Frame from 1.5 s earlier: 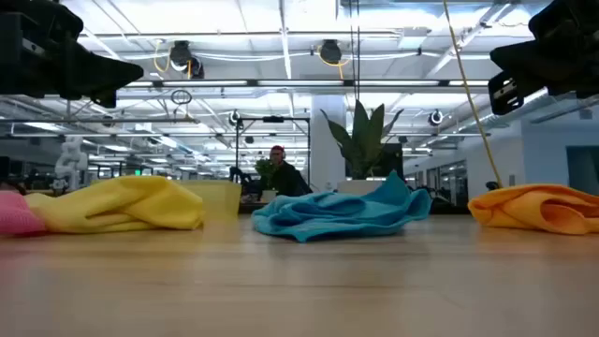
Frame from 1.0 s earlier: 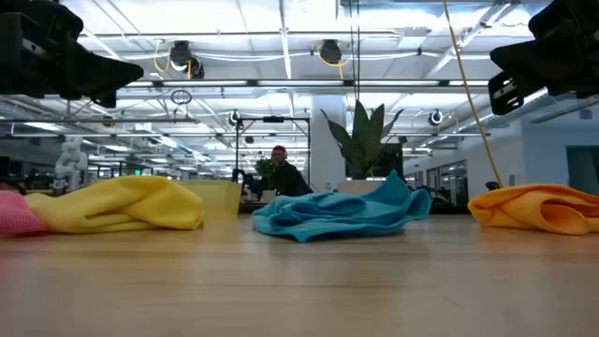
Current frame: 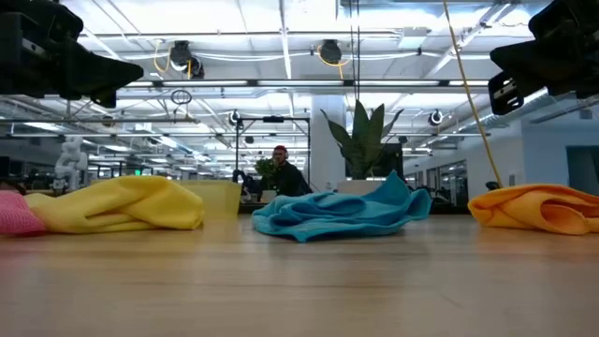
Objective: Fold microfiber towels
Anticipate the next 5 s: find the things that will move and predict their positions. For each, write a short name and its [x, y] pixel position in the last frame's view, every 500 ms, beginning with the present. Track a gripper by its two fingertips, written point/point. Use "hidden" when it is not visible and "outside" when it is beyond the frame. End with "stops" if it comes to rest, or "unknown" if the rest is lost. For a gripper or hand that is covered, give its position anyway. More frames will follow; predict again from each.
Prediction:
yellow towel: [119, 205] [119, 205] [119, 205] [119, 205] [119, 205] [119, 205] [119, 205] [124, 200] [129, 194] [185, 155] [270, 99]
robot's left gripper: [143, 75]/[140, 73] [143, 74]/[140, 73] [143, 74]/[140, 73] [143, 74]/[140, 73] [141, 41]/[139, 38] [160, 69]/[158, 66] [159, 144]/[162, 140] [152, 211]/[167, 206] [162, 215]/[165, 215] [236, 29]/[236, 27] outside

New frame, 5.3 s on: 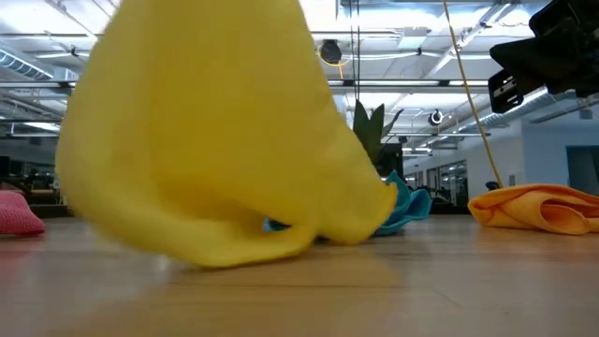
yellow towel: [213, 136] [225, 167] [226, 170] [226, 173] [223, 170] [213, 164] [213, 164] [214, 159] [213, 147] [154, 34] [239, 80]
robot's left gripper: outside outside outside [239, 13]/[239, 13] outside outside outside outside outside outside outside
robot's right gripper: [496, 67]/[496, 67] [496, 67]/[496, 67] [496, 67]/[496, 67] [495, 32]/[495, 32] [475, 39]/[475, 39] [416, 111]/[412, 116] [406, 142]/[399, 179] [335, 194]/[337, 214] [386, 76]/[386, 76] outside outside

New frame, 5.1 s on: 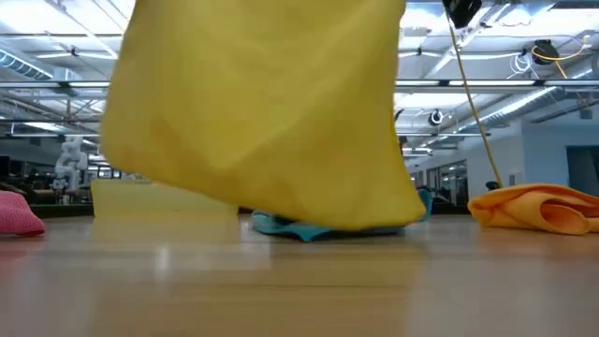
yellow towel: [264, 98] [277, 83] [291, 68] [306, 69] [304, 122] [304, 161] [311, 94] [314, 54] [321, 100] [329, 146] [337, 192]
robot's left gripper: outside outside outside outside [85, 71]/[84, 71] [53, 75]/[51, 74] outside outside [254, 66]/[254, 66] [204, 100]/[204, 102] [181, 122]/[180, 126]
robot's right gripper: outside outside outside outside outside outside outside outside outside outside [396, 15]/[374, 64]

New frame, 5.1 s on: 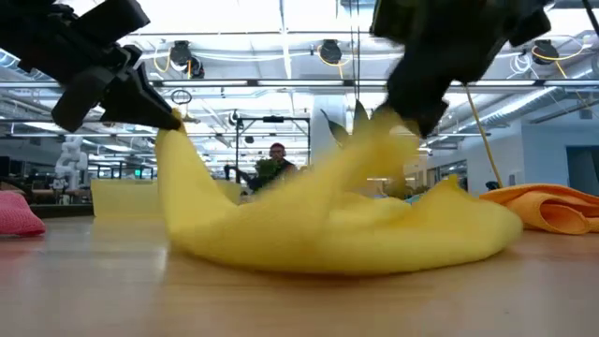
yellow towel: [337, 217] [337, 225] [346, 221] [341, 221] [338, 225] [358, 224] [389, 218] [373, 216] [364, 219] [348, 217] [343, 219]
blue towel: [348, 213] hidden [398, 208] [473, 193] [468, 197] [465, 198] stops
robot's left gripper: [181, 123]/[180, 126] [182, 122]/[182, 124] [183, 121]/[183, 123] [186, 118]/[186, 119] [175, 127]/[177, 139] [199, 132]/[193, 132] [194, 176]/[196, 183] [252, 162]/[252, 163] [208, 207]/[208, 207] [252, 143]/[252, 143] [281, 174]/[281, 174]
robot's right gripper: [385, 93]/[376, 122] [359, 208]/[366, 211] [403, 195]/[403, 194] [489, 166]/[490, 165] [361, 168]/[369, 173] [332, 226]/[334, 225] [368, 209]/[368, 209] [370, 171]/[370, 171] [387, 201]/[387, 201] [364, 163]/[367, 170] [358, 221]/[362, 225]

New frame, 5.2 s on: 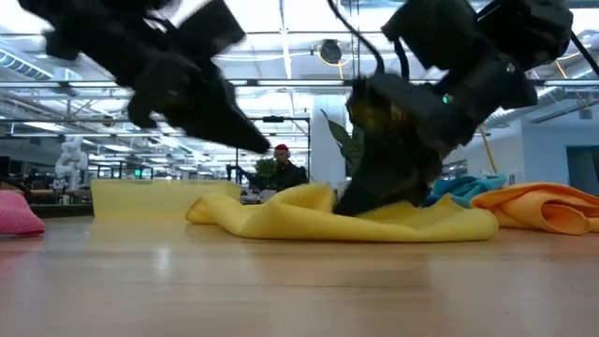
yellow towel: [342, 219] [338, 216] [342, 219] [342, 219] [343, 219] [343, 220] [332, 212] [304, 202] [288, 211] [289, 221] [265, 223]
blue towel: [462, 198] [462, 198] [462, 198] [462, 198] [462, 198] hidden hidden [452, 200] stops
robot's left gripper: [269, 147]/[269, 147] [241, 76]/[240, 76] [224, 96]/[223, 96] [258, 97]/[256, 97] [340, 175]/[342, 179] [342, 224]/[342, 230] [316, 189]/[316, 189] [229, 98]/[229, 98] [186, 136]/[186, 137] [120, 109]/[83, 102] [161, 149]/[140, 147]
robot's right gripper: [337, 211]/[338, 212] [270, 159]/[270, 161] [294, 152]/[295, 162] [398, 216]/[400, 218] [400, 218]/[401, 220] [422, 230]/[420, 231] [423, 232]/[423, 232] [422, 230]/[422, 230] [433, 158]/[422, 169] [419, 142]/[410, 156] [422, 200]/[423, 208]

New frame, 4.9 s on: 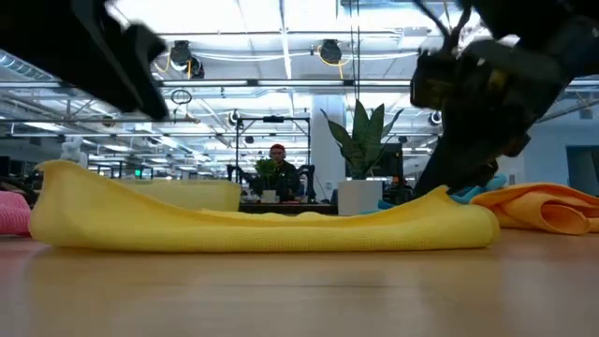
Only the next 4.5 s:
yellow towel: [264, 223] [269, 222] [268, 223] [282, 230] [290, 235] [295, 240] [295, 245] [291, 245] [271, 243] [251, 241]
robot's left gripper: [163, 125]/[138, 119] outside [141, 83]/[132, 78] outside outside [62, 257]/[61, 257] [161, 165]/[158, 164] [207, 208]/[208, 208] [187, 207]/[187, 208] [182, 215]/[182, 215]
robot's right gripper: [421, 193]/[422, 201] [498, 165]/[492, 173] [410, 140]/[408, 143] [475, 186]/[472, 189] [561, 111]/[552, 118] [435, 239]/[435, 239] [404, 181]/[404, 181] [374, 214]/[374, 214] [368, 208]/[368, 208] [355, 229]/[355, 229]

